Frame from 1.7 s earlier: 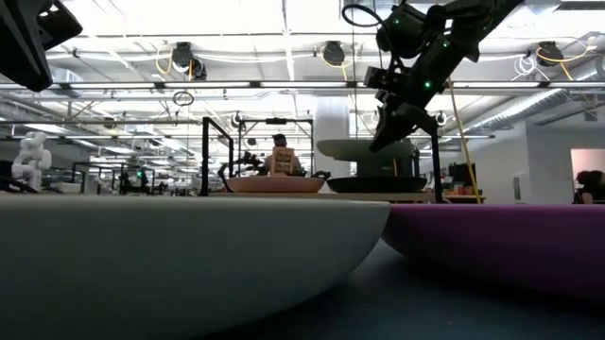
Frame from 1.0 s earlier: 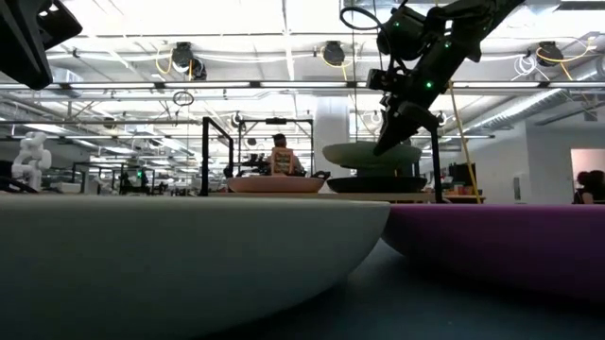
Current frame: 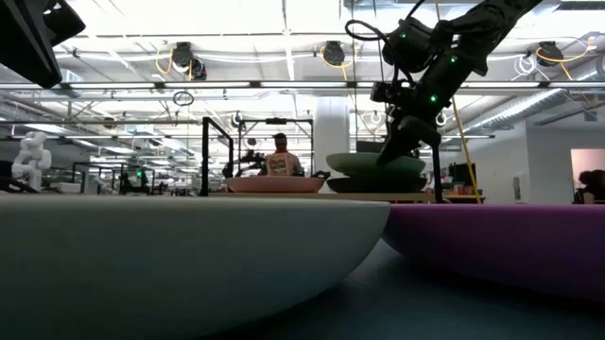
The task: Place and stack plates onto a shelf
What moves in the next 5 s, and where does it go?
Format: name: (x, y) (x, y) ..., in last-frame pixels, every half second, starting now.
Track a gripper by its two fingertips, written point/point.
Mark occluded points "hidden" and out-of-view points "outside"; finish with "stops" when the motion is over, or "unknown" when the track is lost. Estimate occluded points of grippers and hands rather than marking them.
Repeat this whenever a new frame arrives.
light green plate: (375, 165) (376, 173) (376, 179) stops
black plate: hidden hidden hidden hidden hidden hidden hidden hidden hidden (9, 168) (88, 134)
white plate: (151, 263) (151, 263) (151, 263) (151, 263) (151, 263) (151, 263) (151, 263) (151, 263) (184, 266) stops
robot's left gripper: (45, 81)/(33, 75) (46, 75)/(33, 68) (46, 75)/(34, 67) outside outside outside outside outside outside outside outside
robot's right gripper: (381, 159)/(381, 158) (381, 159)/(381, 158) (376, 142)/(375, 138) (386, 66)/(382, 69) (430, 14)/(419, 28) outside/(444, 1) outside/(445, 1) outside/(444, 1) outside/(444, 0) outside/(444, 1) outside/(443, 5)

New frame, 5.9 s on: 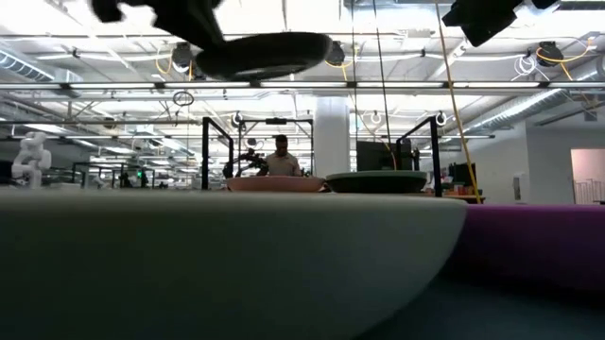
black plate: (264, 57) (281, 86) (299, 116) (289, 150) (281, 157) (278, 159) (275, 167) (274, 180) stops
robot's left gripper: (228, 55)/(227, 55) (277, 69)/(276, 69) (293, 116)/(293, 116) (291, 150)/(291, 150) (287, 154)/(287, 154) (285, 155)/(285, 155) (282, 157)/(283, 158) (283, 157)/(284, 158) (290, 153)/(293, 154) (302, 132)/(302, 131) (282, 101)/(275, 94)
robot's right gripper: (463, 11)/(448, 26) (465, 17)/(451, 31) (466, 19)/(451, 33) (468, 24)/(453, 38) (468, 24)/(454, 38) (468, 24)/(453, 38) (468, 24)/(453, 38) (468, 24)/(453, 38) (473, 21)/(459, 38) (534, 78)/(513, 97) outside

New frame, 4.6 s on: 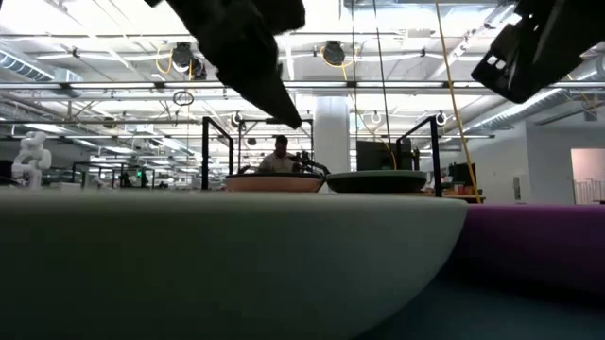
purple plate: (544, 249) (544, 249) (546, 247) (548, 244) (551, 228) (553, 158) (497, 116) (428, 81) (369, 73) (350, 105) (361, 138)
robot's left gripper: (300, 125)/(299, 123) (278, 97)/(270, 89) (274, 92)/(265, 82) (274, 91)/(265, 82) (247, 127)/(235, 123) (237, 135)/(226, 132) (232, 131)/(220, 127) (231, 131)/(219, 126) (236, 126)/(221, 124) (235, 144)/(223, 146) (261, 143)/(253, 144)
robot's right gripper: (547, 73)/(522, 95) outside outside outside outside outside outside (459, 72)/(458, 72) (377, 60)/(377, 60) (361, 97)/(361, 97) (367, 133)/(367, 133)

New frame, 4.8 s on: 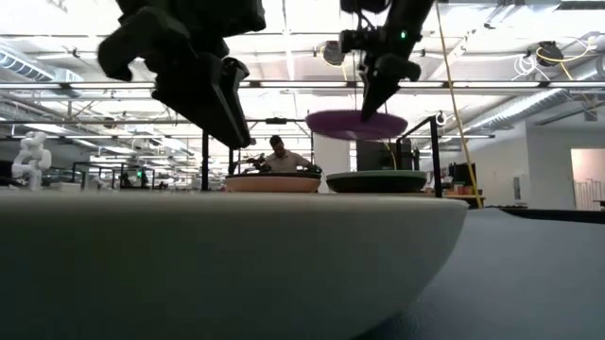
purple plate: (356, 125) (368, 157) (372, 161) (372, 161) (373, 164) (374, 167) stops
robot's left gripper: (251, 146)/(242, 149) (269, 136)/(263, 136) (269, 137)/(264, 136) (268, 137)/(264, 136) (268, 137)/(264, 135) (268, 137)/(264, 135) (268, 137)/(265, 134) (222, 153)/(217, 150) (181, 148)/(165, 141) (189, 149)/(175, 144) (190, 149)/(176, 144)
robot's right gripper: (364, 118)/(364, 118) (376, 150)/(376, 150) (379, 155)/(379, 155) (379, 155)/(379, 155) (377, 153)/(376, 151) (394, 112)/(393, 113) (475, 70)/(470, 75) (603, 45)/(587, 56) outside outside outside

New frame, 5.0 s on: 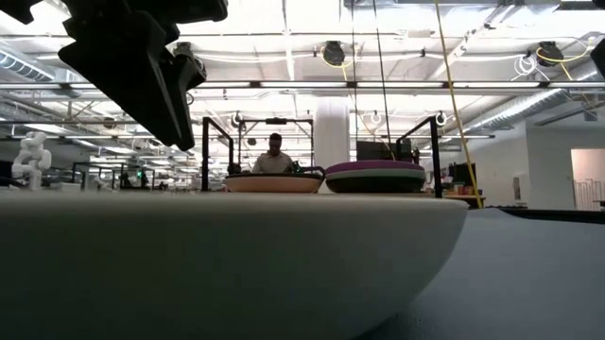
white plate: (184, 266) (184, 266) (184, 266) (175, 263) (166, 260) (173, 225) (246, 60) (300, 52) (296, 87) (280, 123) (276, 139)
robot's left gripper: (190, 149)/(176, 144) (229, 128)/(208, 119) (133, 161)/(119, 149) (120, 165)/(115, 156) (99, 225)/(88, 227) (126, 218)/(126, 218) (230, 53)/(230, 53) (272, 46)/(272, 46) (262, 76)/(263, 76) (248, 114)/(248, 114) (245, 119)/(246, 119)

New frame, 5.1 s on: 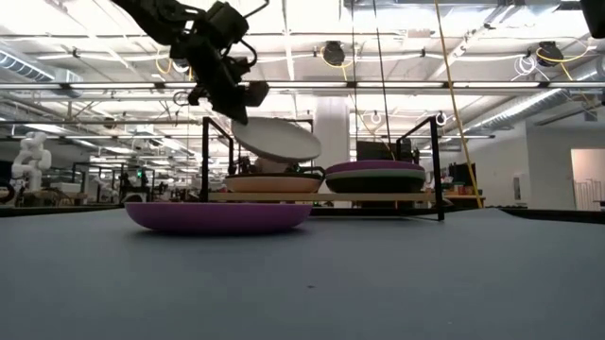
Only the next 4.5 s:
white plate: (276, 140) (280, 159) (277, 175) stops
robot's left gripper: (246, 122)/(247, 122) (249, 140)/(250, 140) (246, 139)/(255, 140) (271, 135)/(280, 136) (287, 114)/(294, 116) (276, 112)/(275, 113) (278, 110)/(275, 110) (278, 110)/(275, 110) (300, 87)/(300, 83) (334, 30)/(343, 17)
robot's right gripper: outside outside outside outside outside outside outside outside outside (581, 150)/(581, 150)

